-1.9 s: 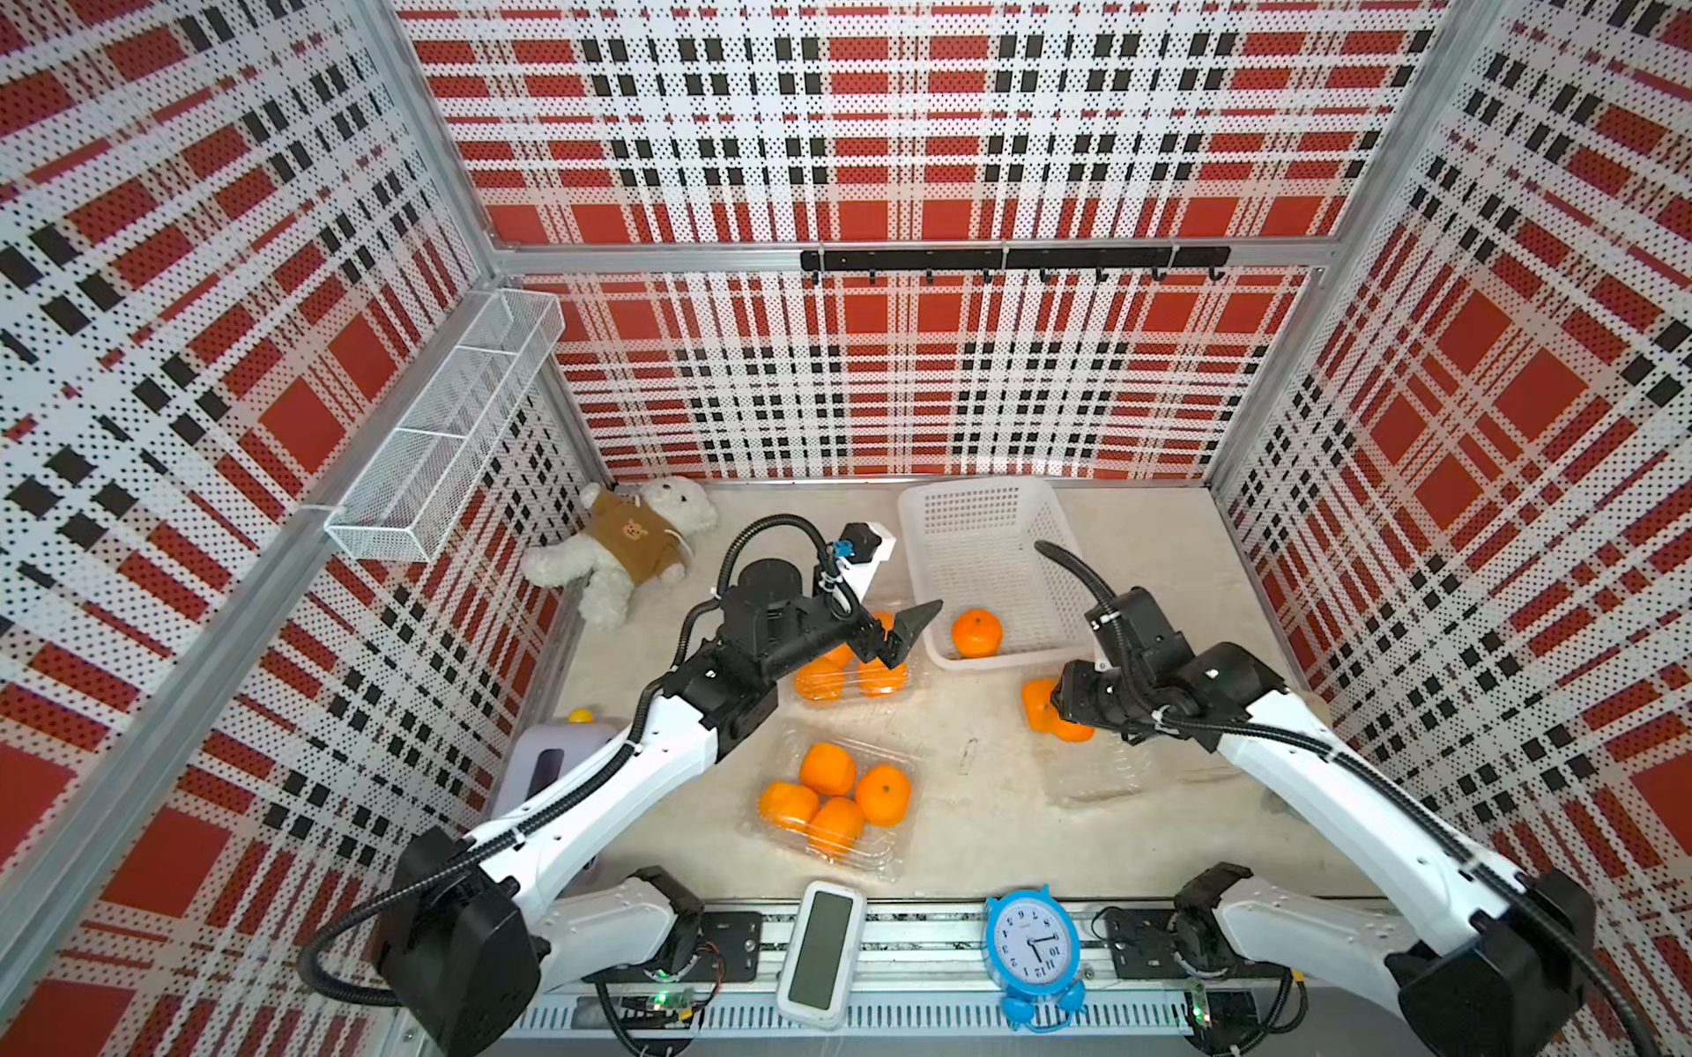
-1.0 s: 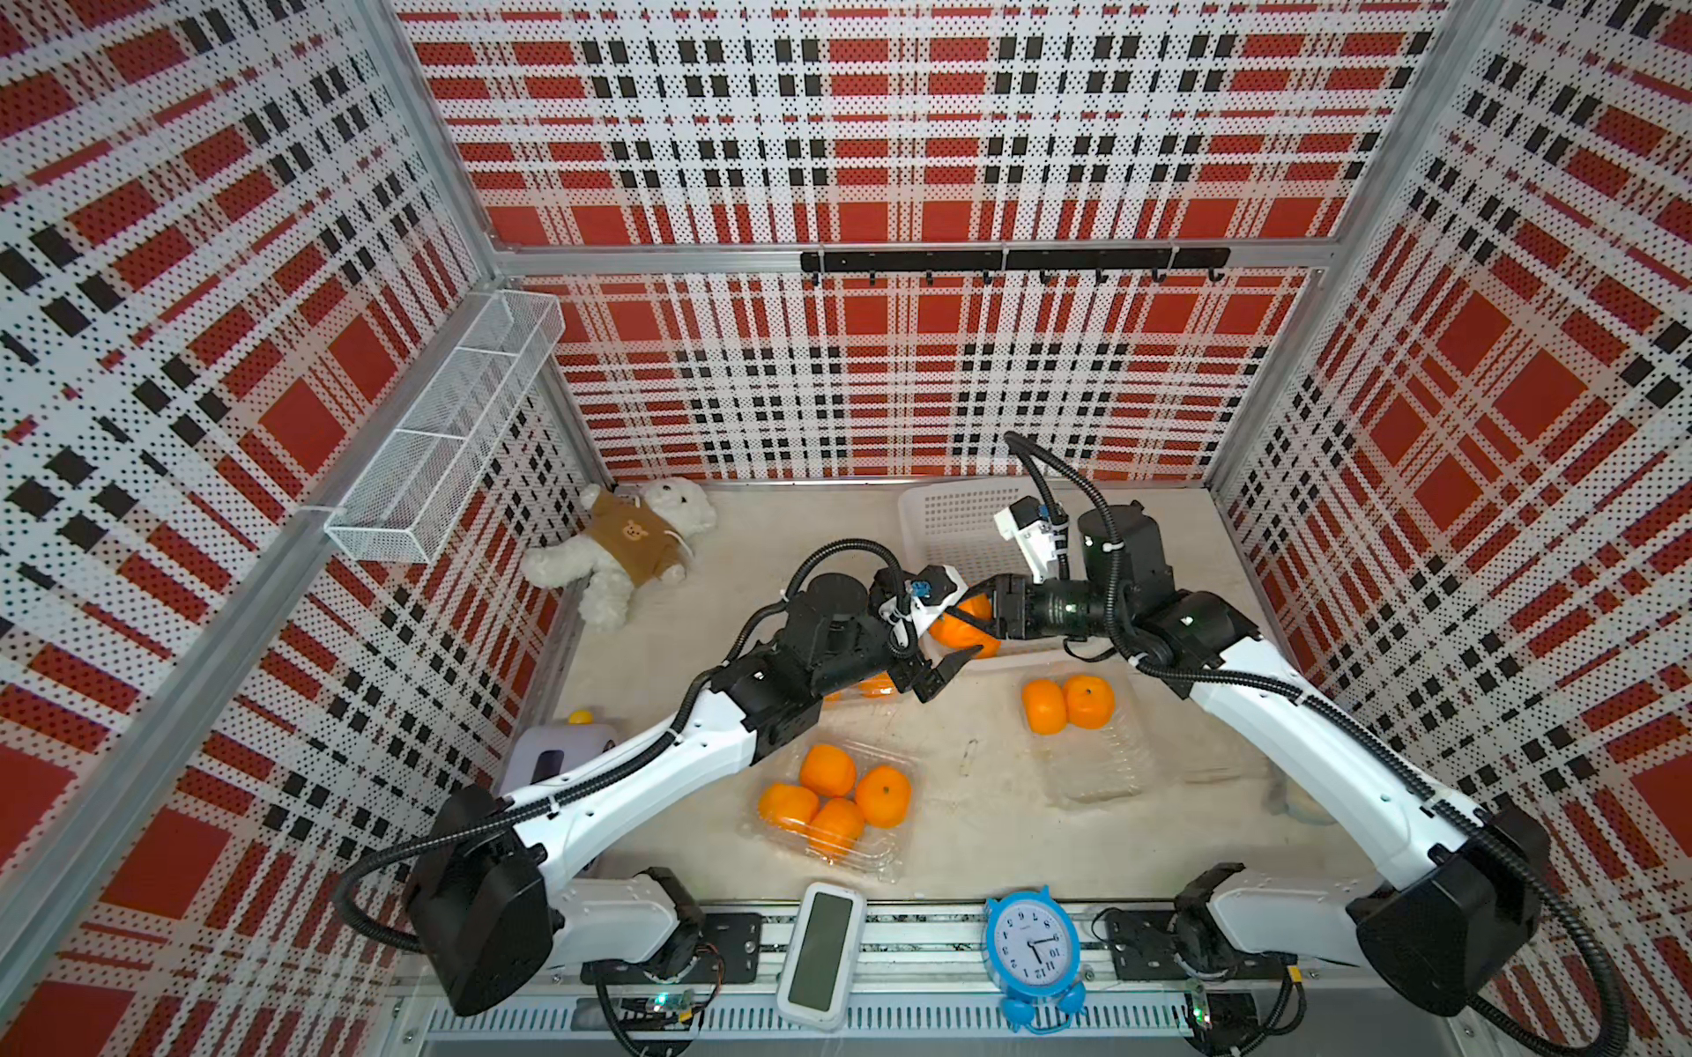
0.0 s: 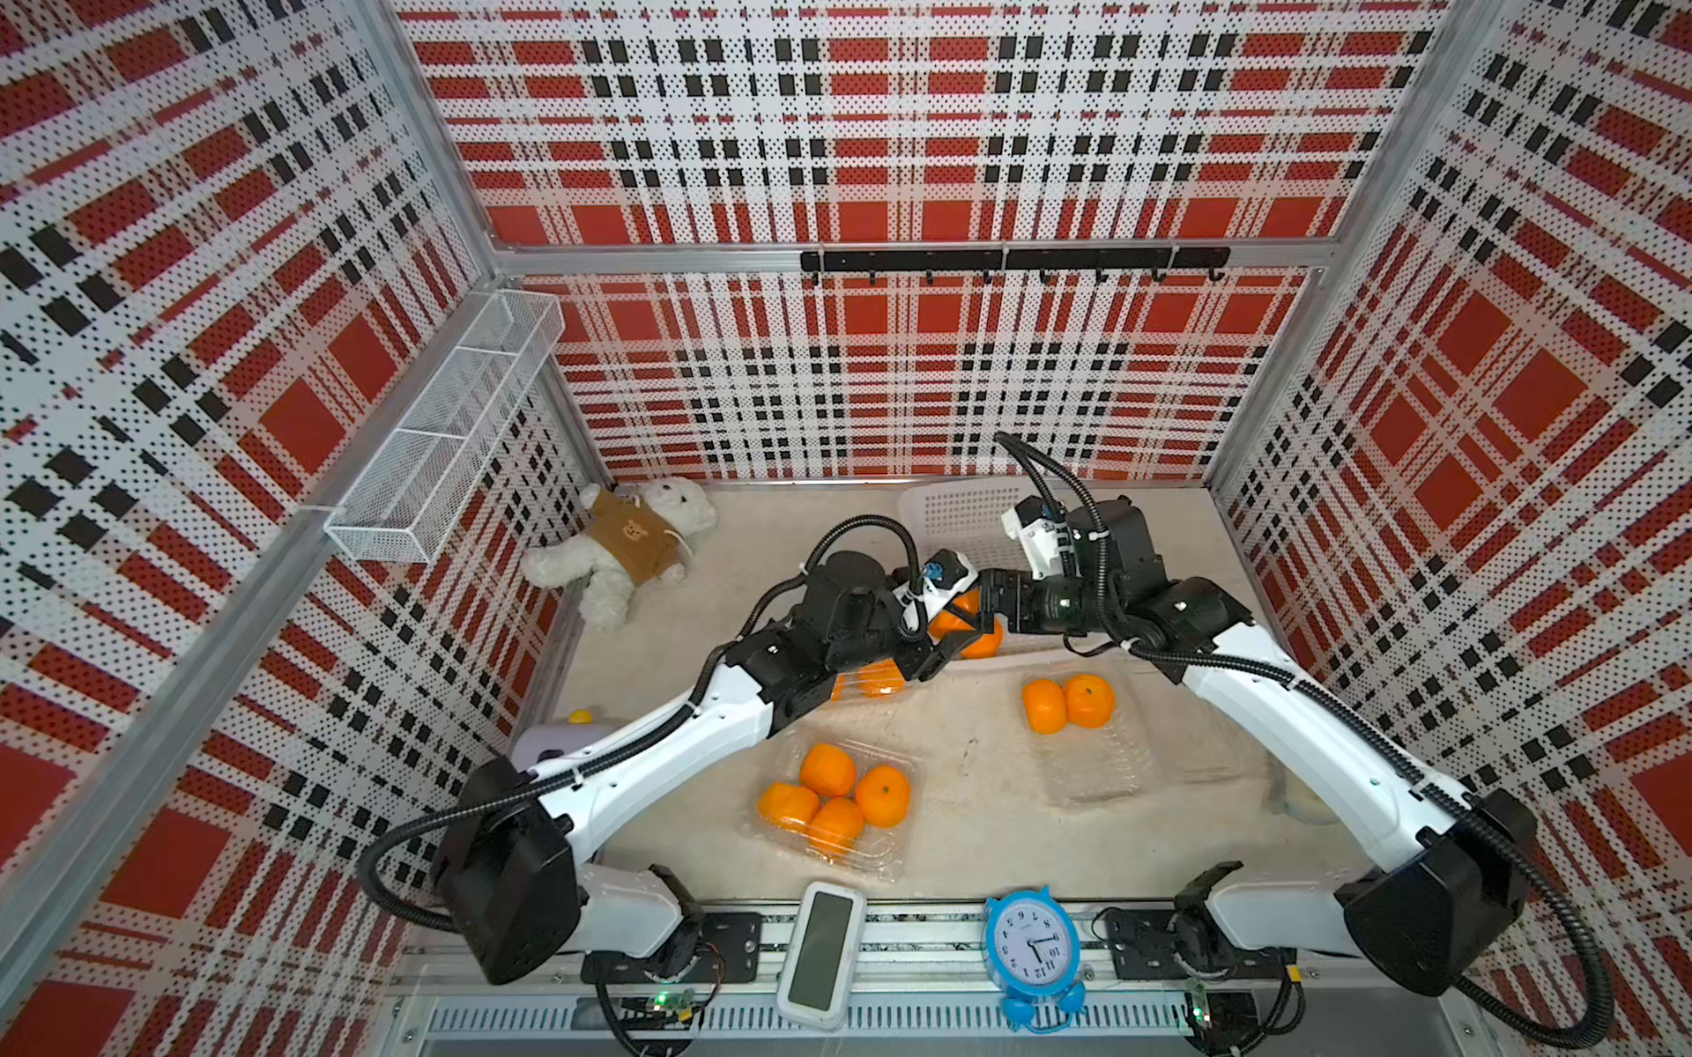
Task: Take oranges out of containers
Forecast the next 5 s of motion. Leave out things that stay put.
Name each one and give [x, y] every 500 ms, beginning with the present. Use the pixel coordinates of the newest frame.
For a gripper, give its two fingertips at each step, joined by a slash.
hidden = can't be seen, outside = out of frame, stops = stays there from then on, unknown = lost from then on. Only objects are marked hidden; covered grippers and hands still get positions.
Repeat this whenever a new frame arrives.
robot's left gripper: [947, 587]/[977, 632] [957, 523]/[995, 554] [976, 566]/[1010, 591] [950, 577]/[987, 592] [942, 584]/[980, 598] [941, 584]/[991, 607] [930, 533]/[987, 562] [888, 520]/[955, 554] [846, 554]/[914, 588] stops
robot's right gripper: [947, 600]/[996, 604] [1062, 615]/[1128, 636] [1115, 657]/[1194, 672] [1118, 674]/[1198, 685] [1114, 675]/[1194, 686] [1112, 673]/[1190, 684] [1089, 672]/[1163, 683] [1060, 686]/[1130, 701] [1056, 693]/[1119, 731] [1056, 674]/[1116, 714] [1058, 679]/[1117, 718]

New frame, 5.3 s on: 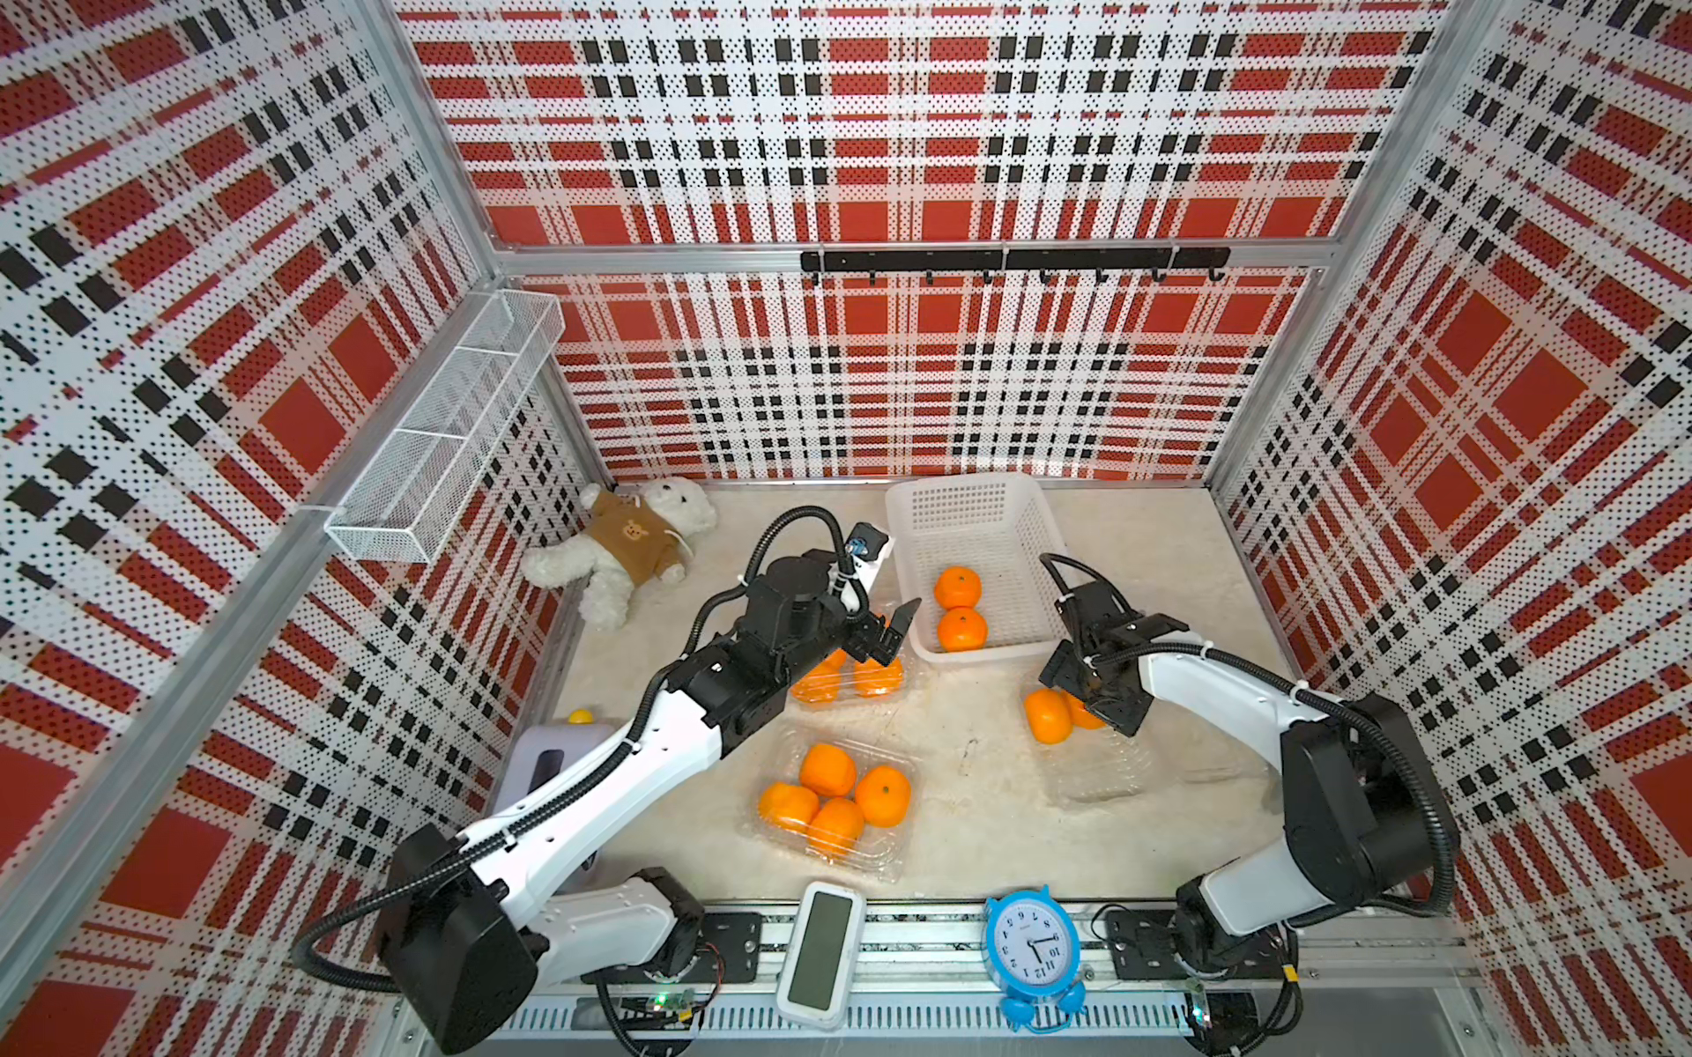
orange: [1087, 706] [1089, 700] [1087, 560] [1020, 579] [1010, 613] [1008, 624] stops
robot's left gripper: [854, 559]/[918, 602] [852, 568]/[915, 612] [812, 562]/[881, 590] [761, 577]/[832, 594] [750, 581]/[818, 593] [758, 589]/[825, 601] stops
robot's right gripper: [1059, 680]/[1114, 716] [1073, 683]/[1113, 703] [1075, 556]/[1119, 570] [1002, 572]/[1042, 577] [990, 607]/[1028, 609] [988, 623]/[1025, 625] [977, 617]/[1037, 619] [1000, 630]/[1067, 632] [1019, 703]/[1080, 703] stops

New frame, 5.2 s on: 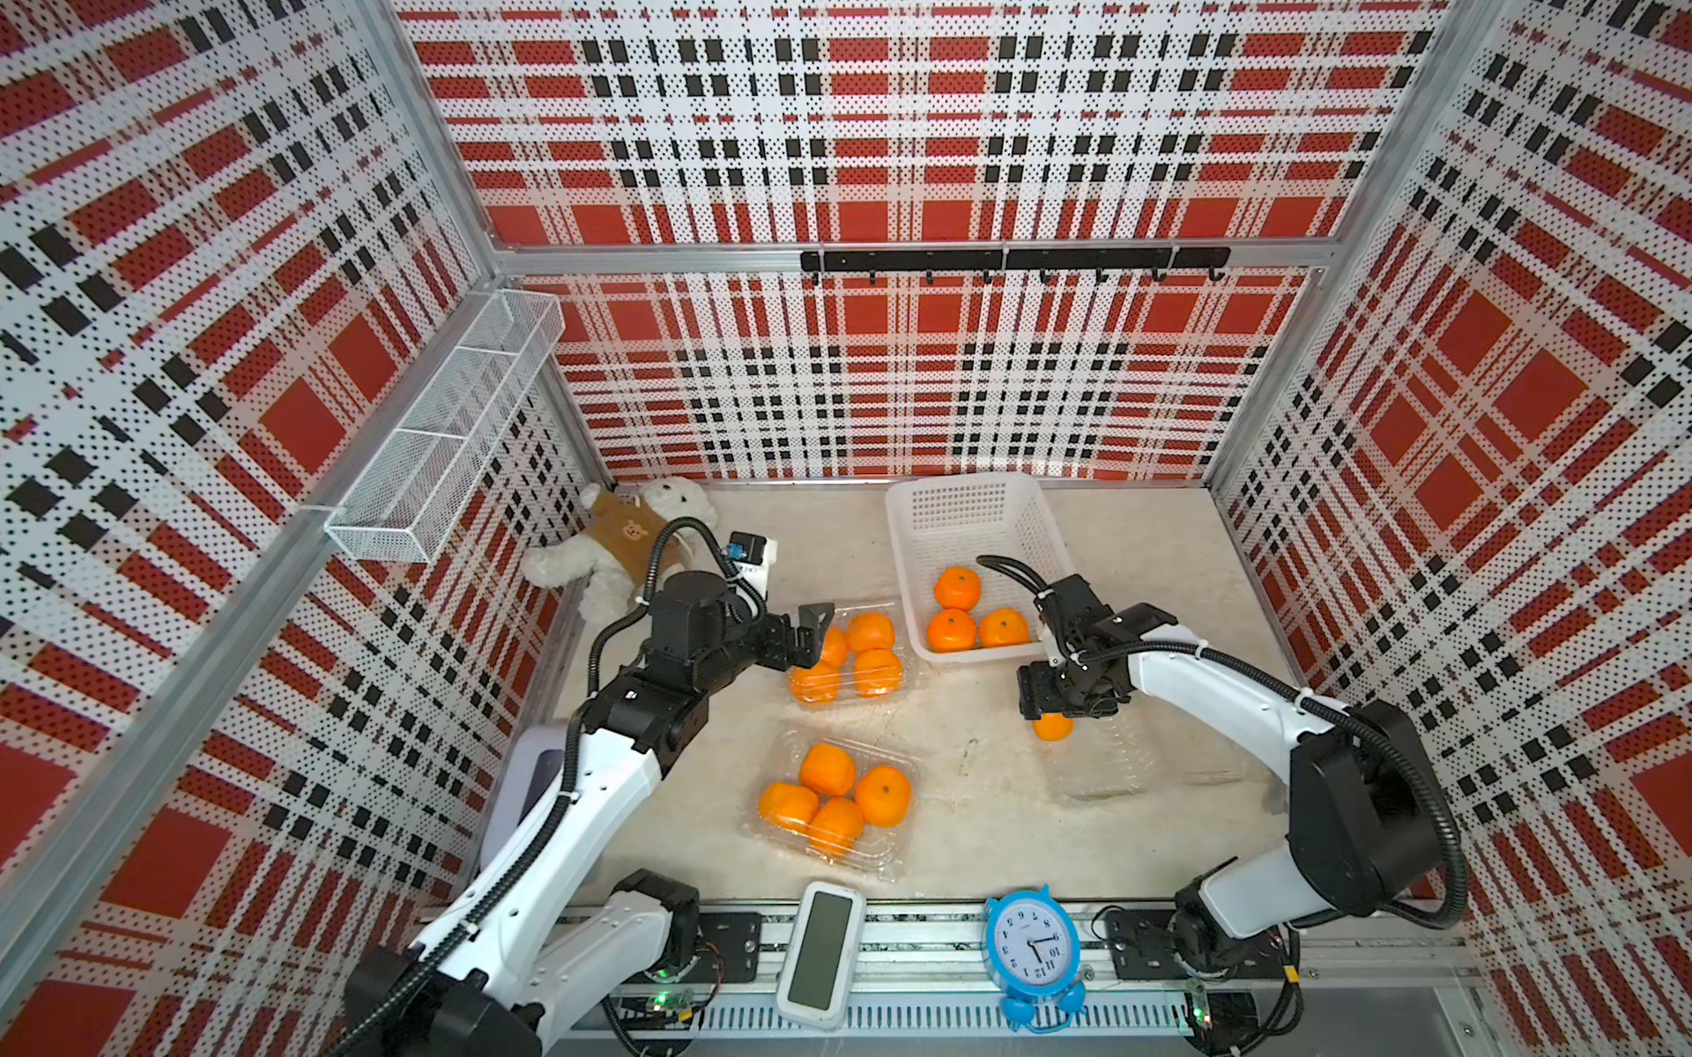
orange: [1050, 713] [1053, 713] [1055, 711] [1055, 707] [1062, 708] [1065, 684] [1039, 550] [1044, 565] [1044, 597] [1044, 612] [1044, 613]
robot's left gripper: [767, 596]/[832, 608] [769, 599]/[833, 612] [769, 600]/[833, 613] [771, 600]/[835, 614] [772, 601]/[836, 615] [773, 601]/[837, 615] [773, 602]/[837, 617] [798, 610]/[861, 631] [812, 616]/[874, 641] [805, 613]/[869, 637] [743, 645]/[814, 644]
robot's right gripper: [1023, 708]/[1073, 707] [1030, 705]/[1074, 705] [1034, 702]/[1073, 701] [1036, 698]/[1081, 699] [1041, 698]/[1084, 700] [1054, 695]/[1087, 695] [1025, 553]/[1059, 551] [1023, 565]/[1052, 560] [1025, 597]/[1054, 590] [1021, 621]/[1067, 610] [1033, 589]/[1092, 576]

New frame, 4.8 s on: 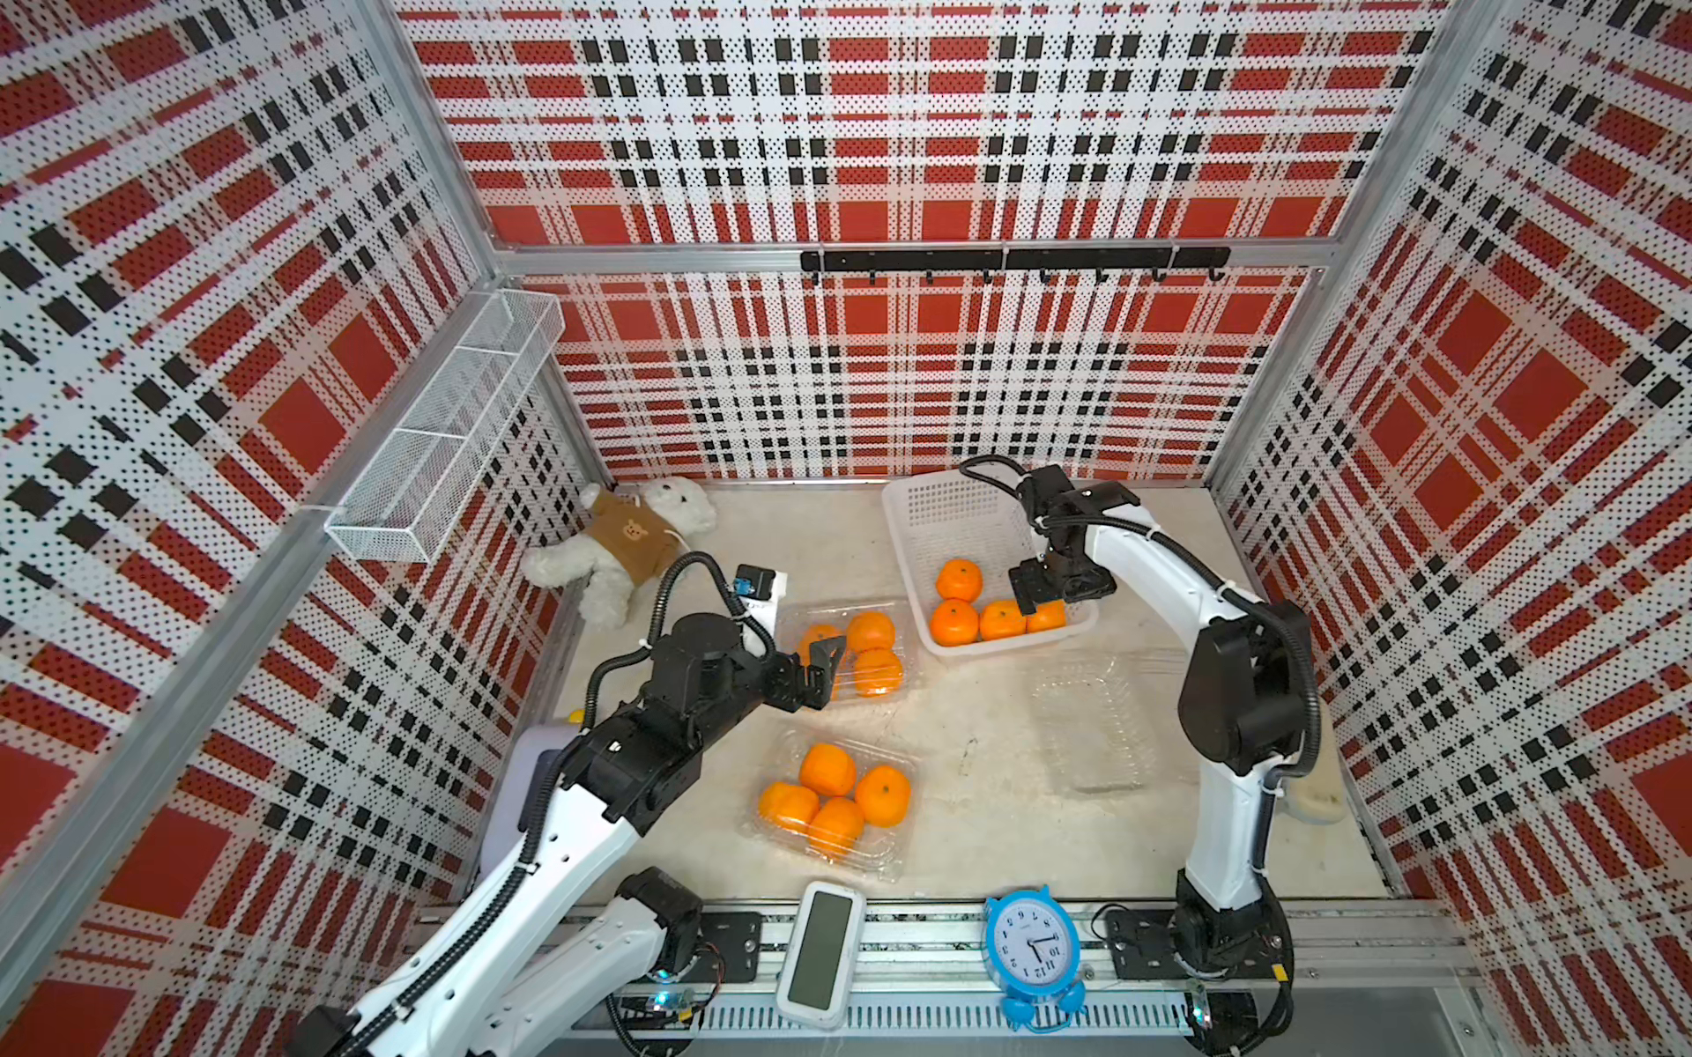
orange: [828, 769] [828, 769] [828, 769] [839, 769] [862, 769] [870, 769] [870, 769] [882, 767] [920, 760] [940, 755] [947, 753]
orange: [883, 793] [883, 793] [883, 793] [893, 799] [913, 812] [920, 817] [920, 817] [926, 816] [946, 813] stops
orange: [788, 806] [788, 806] [788, 806] [799, 802] [822, 793] [830, 790] [830, 790] [840, 781] [873, 752] [896, 737] [904, 732]
orange: [836, 827] [836, 827] [836, 827] [843, 828] [859, 829] [864, 830] [864, 830] [870, 823] [889, 800] [902, 787] [907, 782]
clear plastic clamshell container: [836, 801] [836, 801] [836, 801] [846, 802] [868, 805] [875, 806] [875, 806] [883, 802] [909, 790] [927, 780] [933, 777]
robot's left gripper: [775, 624]/[843, 642] [707, 732]/[763, 704] [725, 789]/[780, 759] [779, 768]/[815, 749] [885, 658]/[927, 649] [762, 726]/[812, 709] [744, 817]/[771, 803] [771, 834]/[791, 826] [835, 785]/[855, 777] [831, 782]/[854, 769] [838, 749]/[858, 734]
robot's right gripper: [1028, 608]/[1084, 595] [992, 619]/[1052, 588] [919, 716]/[981, 683] [912, 742]/[975, 710] [953, 749]/[1019, 721] [941, 765]/[1006, 734] [896, 758]/[958, 729] [890, 760]/[951, 730] [899, 759]/[961, 730] [922, 736]/[988, 713] [913, 712]/[978, 693]

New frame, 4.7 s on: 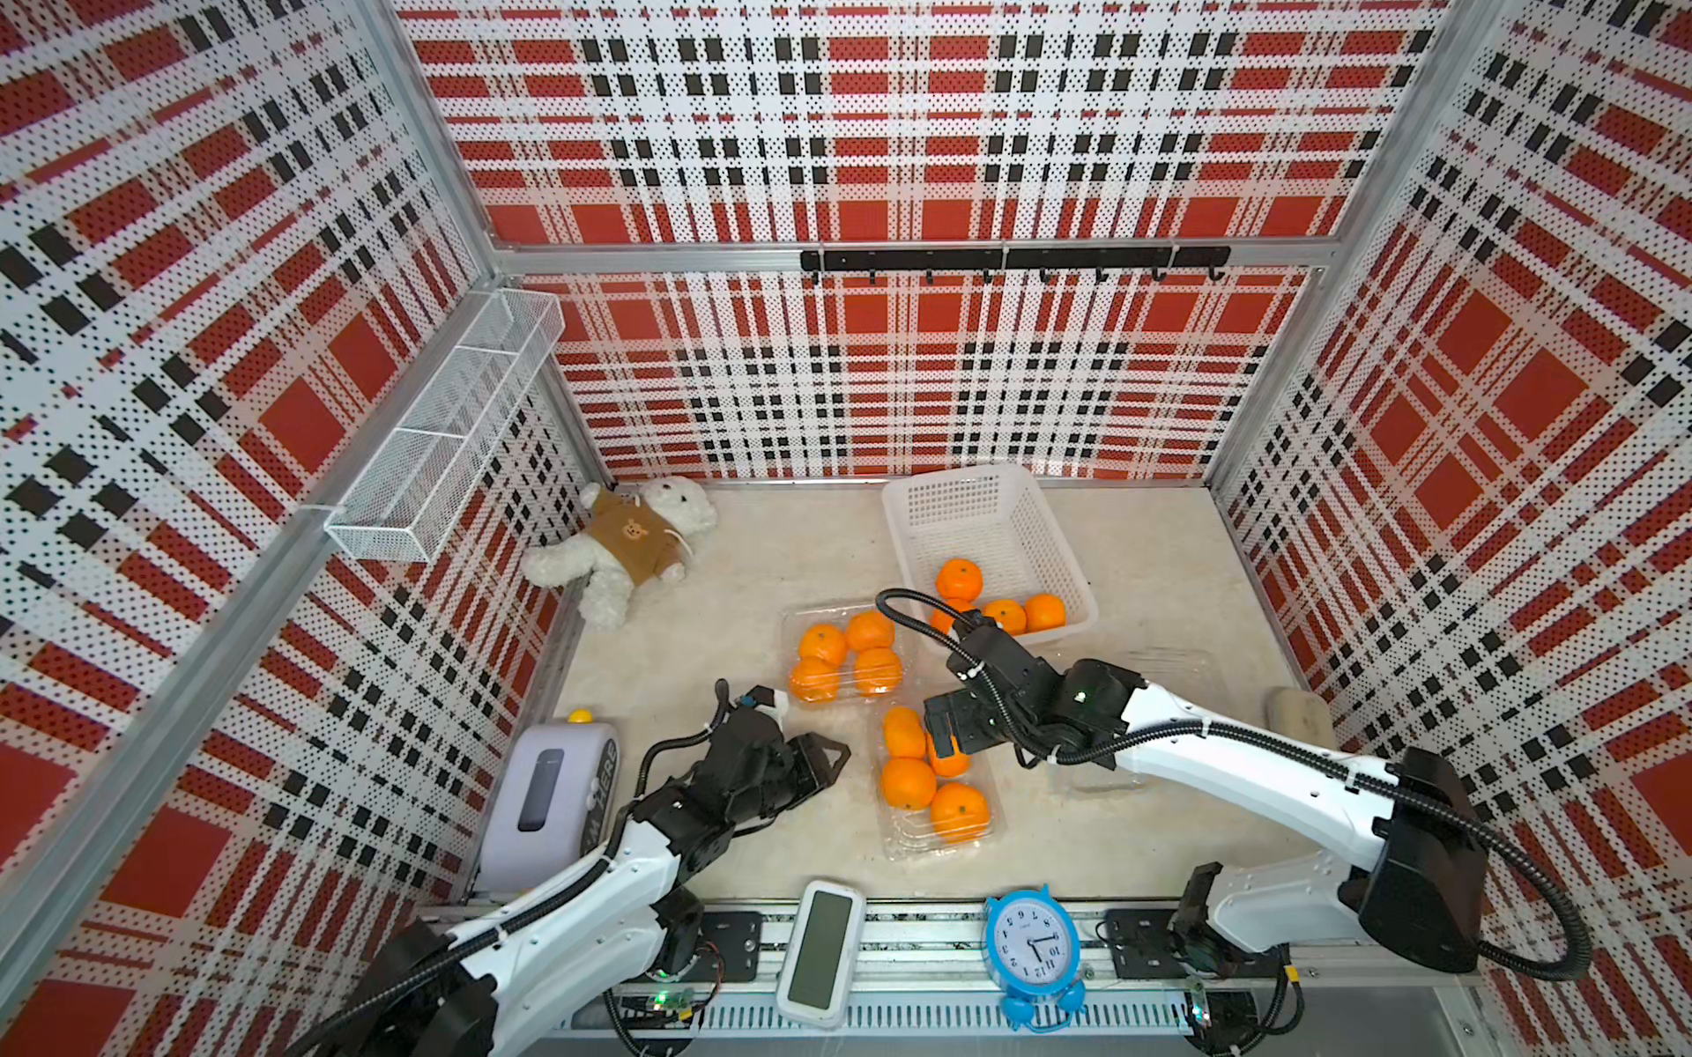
robot's left gripper: [828, 765]/[849, 751] [848, 751]/[863, 740] [849, 747]/[860, 740] [845, 754]/[856, 747] [849, 758]/[860, 752] [858, 762]/[870, 755] [871, 760]/[883, 754] stops
robot's right gripper: [926, 722]/[993, 702] [911, 714]/[974, 696] [905, 710]/[965, 696] [900, 715]/[960, 702] [896, 716]/[956, 702] [892, 716]/[951, 703] [890, 714]/[949, 701] [894, 708]/[959, 691] [896, 735]/[966, 705] [867, 759]/[934, 731] [884, 750]/[933, 729]

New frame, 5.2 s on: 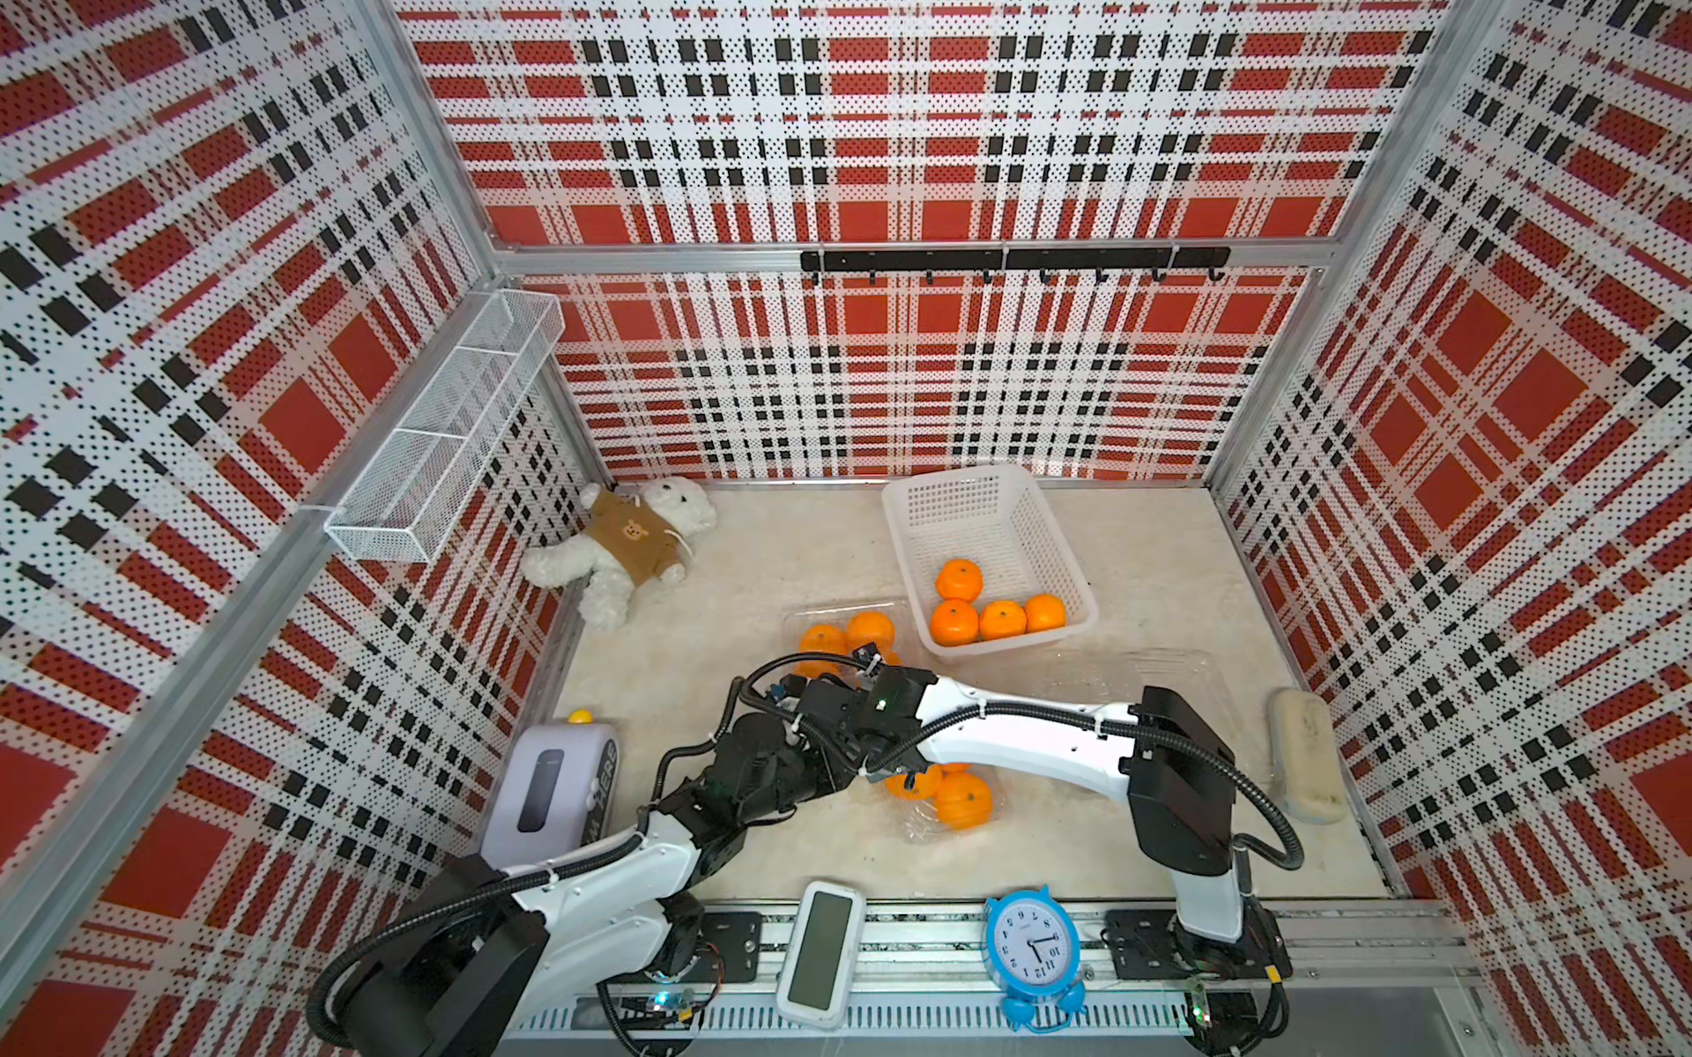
orange: [947, 745] [948, 748] [937, 750] [931, 752] [931, 755] [931, 756] [924, 741] [970, 558] [1007, 534] [994, 558] [989, 572]
clear plastic clamshell container: [933, 766] [939, 766] [960, 761] [975, 758] stops
robot's left gripper: [871, 748]/[873, 747] [870, 757]/[872, 756] [869, 757]/[871, 757] [822, 761]/[855, 757] [783, 743]/[836, 740] [761, 728]/[817, 727] [728, 707]/[796, 718] [732, 701]/[799, 713] [741, 695]/[806, 702] stops
robot's right gripper: [893, 740]/[927, 726] [930, 720]/[957, 707] [997, 693]/[1057, 670] [979, 703]/[1054, 687] [899, 741]/[962, 730] [915, 745]/[963, 740] [912, 740]/[942, 736] [953, 562]/[985, 560] [990, 530]/[1016, 526] [980, 555]/[1004, 550] [977, 572]/[1001, 568]

